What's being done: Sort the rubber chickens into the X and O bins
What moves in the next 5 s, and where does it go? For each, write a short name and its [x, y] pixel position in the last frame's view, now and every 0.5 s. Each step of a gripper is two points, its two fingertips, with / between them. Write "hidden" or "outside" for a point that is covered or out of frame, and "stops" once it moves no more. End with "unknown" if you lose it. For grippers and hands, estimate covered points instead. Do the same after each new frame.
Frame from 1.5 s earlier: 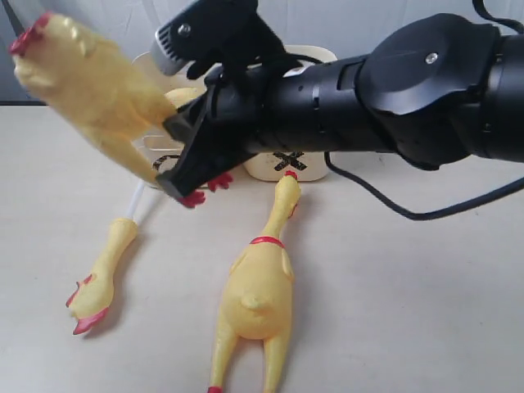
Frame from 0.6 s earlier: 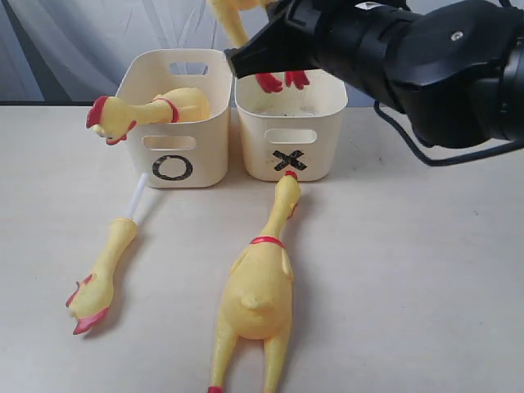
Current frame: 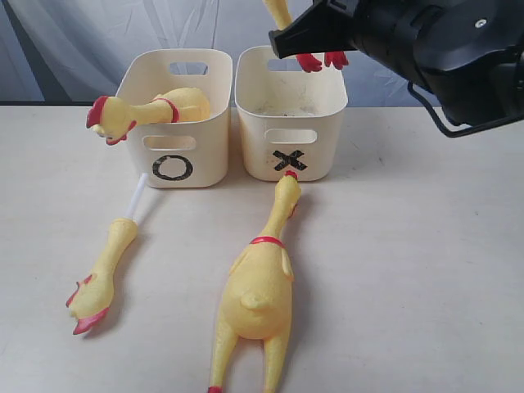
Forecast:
headless rubber chicken body: [291, 16] [285, 26] [279, 35] [277, 53] [277, 61] [277, 113] stops
robot's left gripper: outside outside outside outside outside outside outside outside outside outside [60, 197]/[60, 197]
robot's right gripper: outside outside [288, 46]/[296, 43] [301, 72]/[308, 70] [298, 88]/[305, 86] [295, 88]/[310, 84] [297, 50]/[312, 46] [248, 37]/[260, 33] [222, 113]/[222, 113] [253, 163]/[253, 163] [277, 195]/[277, 195]

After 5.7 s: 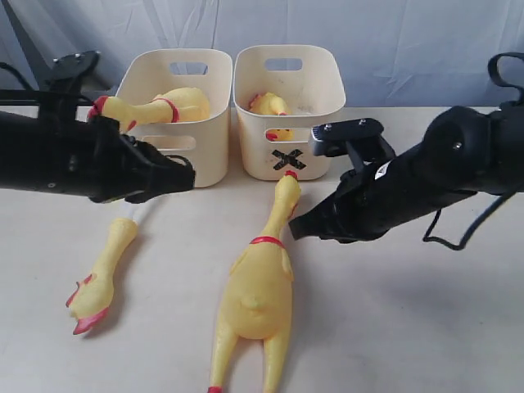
whole rubber chicken: [258, 288] [258, 288] [257, 288] [257, 288] [238, 292] [232, 294] [234, 261] [232, 191] [209, 111] [190, 65] [163, 43]
robot's left gripper: [176, 176]/[189, 179] [245, 190]/[267, 196] [267, 203]/[296, 211] [269, 216]/[297, 225] [279, 228]/[291, 231] [294, 250]/[304, 253] [307, 201]/[317, 204] [288, 96]/[300, 98] outside outside outside
robot's right gripper: [318, 235]/[318, 235] [369, 192]/[369, 192] [397, 198]/[398, 198] [398, 197]/[398, 197] [398, 197]/[398, 197] [398, 197]/[398, 197] [397, 200]/[397, 200] [396, 203]/[396, 203] stops

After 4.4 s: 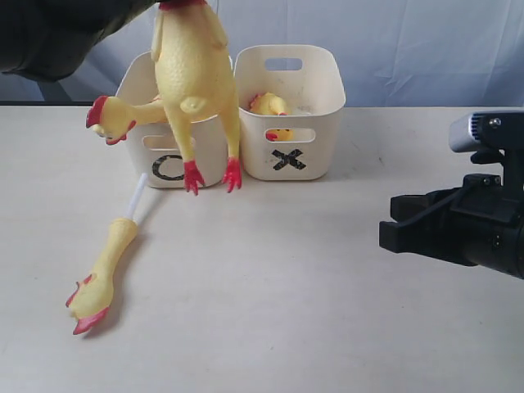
whole rubber chicken: [195, 70] [168, 47] [142, 25] [125, 18] [136, 24] [150, 24] [163, 35] [175, 61] [176, 68] stops

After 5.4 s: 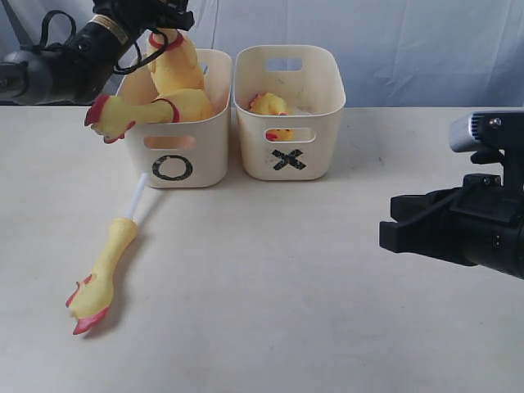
whole rubber chicken: [174, 70] [172, 72] [168, 72] [165, 72] [161, 73] [157, 76] [154, 78] stops
rubber chicken head with white tube: [104, 270] [104, 270] [104, 270] [104, 270] [103, 272] [100, 278] stops
robot's left gripper: outside outside/[183, 8] outside/[196, 10] outside outside/[160, 2] [120, 4]/[137, 11] [116, 2]/[137, 13] [115, 2]/[138, 14] [114, 0]/[141, 15] outside/[115, 14] outside/[81, 12]

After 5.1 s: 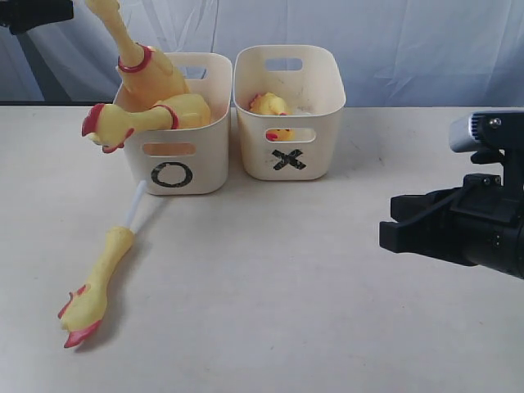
robot's left gripper: outside/[74, 10] outside outside outside [17, 3]/outside [39, 71]/[39, 71] [9, 123]/[9, 123] [16, 184]/[16, 184] [63, 249]/[63, 249] [64, 250]/[64, 250] [84, 278]/[85, 278]
robot's right gripper: [395, 207]/[395, 207] [395, 207]/[395, 207] [395, 207]/[395, 207] [395, 207]/[395, 207] [395, 207]/[395, 207] [395, 207]/[395, 207] [395, 207]/[395, 207] [395, 207]/[395, 207] [399, 195]/[399, 195] [399, 194]/[399, 194] [393, 212]/[393, 212]

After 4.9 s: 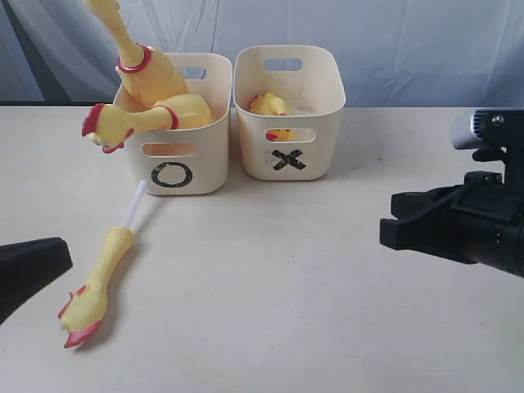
robot's left gripper: [69, 255]/[69, 255] [114, 377]/[114, 377] outside outside outside outside stops
robot's right gripper: [396, 203]/[396, 203] [310, 228]/[310, 228] [224, 243]/[224, 243] [155, 223]/[155, 223] [105, 253]/[105, 253] [98, 256]/[98, 256] [74, 266]/[113, 276] [69, 264]/[108, 276] [72, 270]/[111, 282] [63, 287]/[103, 299] [63, 298]/[91, 307]

